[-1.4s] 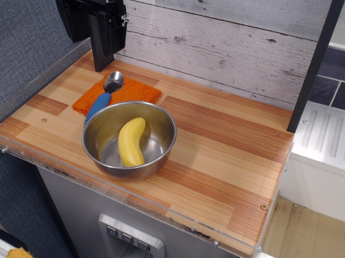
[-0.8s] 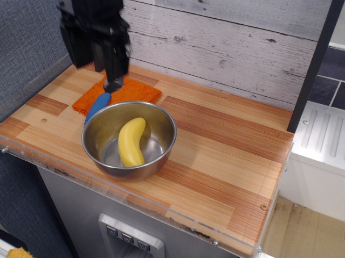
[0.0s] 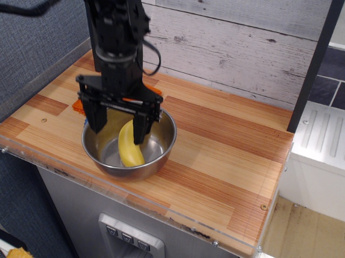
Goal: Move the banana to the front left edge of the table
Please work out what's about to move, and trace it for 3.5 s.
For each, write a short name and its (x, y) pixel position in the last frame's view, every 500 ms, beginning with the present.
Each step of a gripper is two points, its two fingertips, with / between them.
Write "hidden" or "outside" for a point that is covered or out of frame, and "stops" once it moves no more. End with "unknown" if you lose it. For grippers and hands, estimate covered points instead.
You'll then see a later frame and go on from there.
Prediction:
yellow banana: (131, 143) (130, 130) (130, 117) (86, 59) (47, 65) (38, 89) (42, 110) (42, 111)
black robot gripper: (97, 132)/(138, 144) (103, 125)/(139, 136) (108, 117)/(140, 128) (72, 63)/(94, 74) (38, 68)/(53, 79) (30, 91)/(42, 102) (34, 110)/(46, 122) (6, 75)/(26, 92)

